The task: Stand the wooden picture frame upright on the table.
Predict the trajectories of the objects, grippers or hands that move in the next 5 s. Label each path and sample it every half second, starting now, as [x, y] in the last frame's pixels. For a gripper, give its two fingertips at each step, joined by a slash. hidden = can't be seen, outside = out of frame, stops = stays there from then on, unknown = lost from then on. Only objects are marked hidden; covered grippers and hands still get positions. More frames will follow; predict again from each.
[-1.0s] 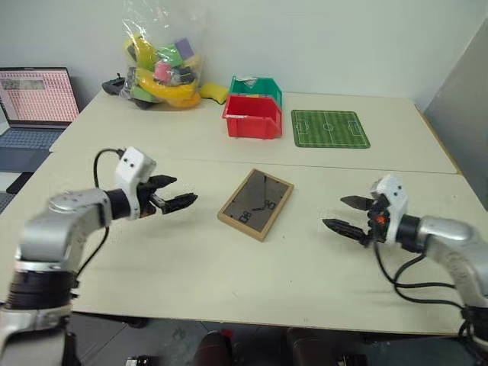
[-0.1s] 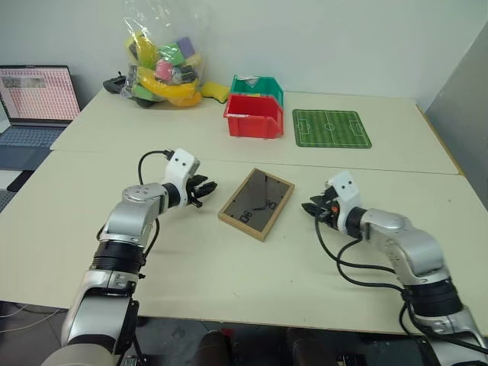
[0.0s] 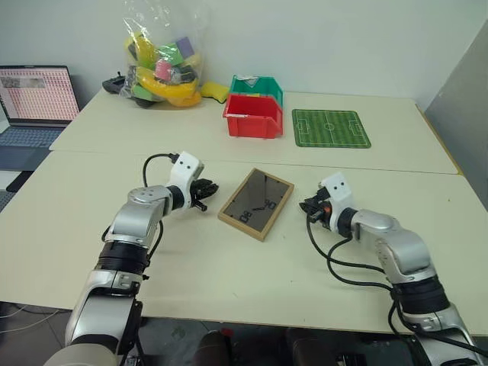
wooden picture frame: [256, 204] [258, 207] [258, 226] [258, 226] [253, 229] [247, 232] [246, 224] [242, 183] [242, 181] [246, 188] [253, 200]
left gripper: [213, 182]/[219, 187] [232, 198]/[236, 201] [228, 226]/[231, 228] [208, 239]/[204, 241] [228, 238]/[223, 242] [247, 237]/[242, 243] [245, 234]/[240, 238] [236, 198]/[231, 202] [234, 198]/[230, 201] [236, 204]/[232, 207] [243, 213]/[238, 216]
right gripper: [304, 201]/[299, 204] [287, 198]/[286, 201] [285, 220]/[283, 222] [296, 212]/[295, 214] [284, 216]/[283, 219] [271, 220]/[271, 223] [274, 210]/[272, 215] [272, 165]/[267, 175] [239, 149]/[229, 173] [253, 175]/[250, 201] [301, 202]/[305, 166]

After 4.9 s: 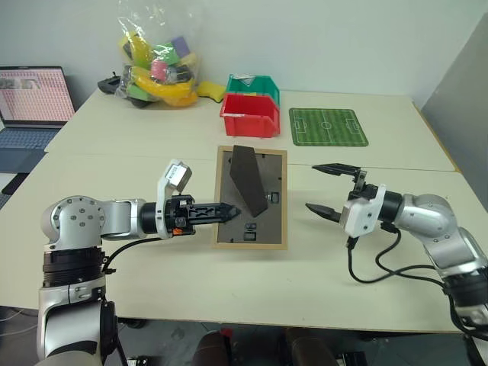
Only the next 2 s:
wooden picture frame: [251, 197] [262, 210] [265, 213] [262, 181] [252, 183]
left gripper: [241, 211]/[236, 214] [250, 222]/[246, 225] [253, 220]/[248, 225] [209, 182]/[205, 188] [204, 195]/[224, 213]
right gripper: [306, 204]/[312, 167] [281, 195]/[276, 163] [279, 196]/[277, 178] [277, 183]/[276, 166] [261, 198]/[257, 198]

